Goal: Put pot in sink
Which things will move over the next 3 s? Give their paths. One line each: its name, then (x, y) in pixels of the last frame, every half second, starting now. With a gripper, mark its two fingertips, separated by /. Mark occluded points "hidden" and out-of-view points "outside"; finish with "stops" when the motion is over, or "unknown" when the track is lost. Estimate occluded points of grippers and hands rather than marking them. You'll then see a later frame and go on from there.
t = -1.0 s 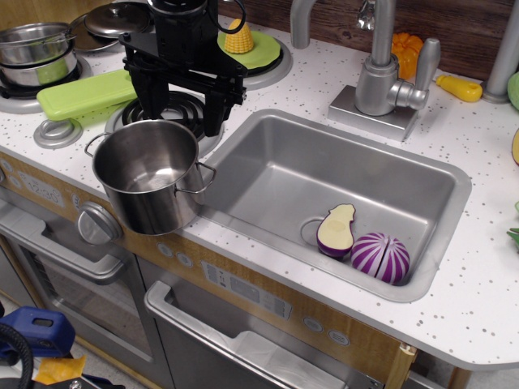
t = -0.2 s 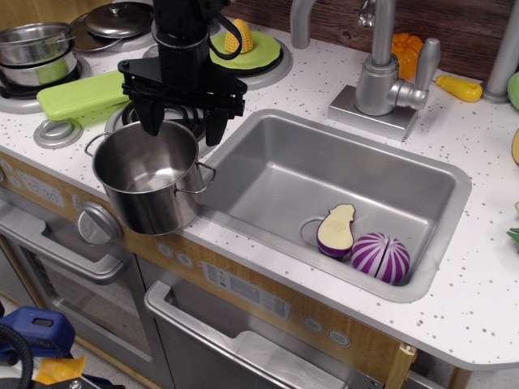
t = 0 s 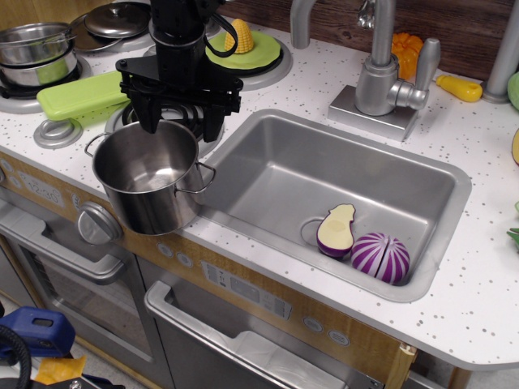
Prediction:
steel pot with two handles: (150, 176) (147, 176) (134, 179) (164, 168) (218, 148) (256, 130) (266, 171)
black robot gripper: (150, 132)/(210, 141) (150, 151)/(202, 156) (169, 171)/(191, 173) (197, 167)/(216, 176) (252, 156)/(266, 163) (287, 142)/(302, 150) (300, 182)/(313, 190)

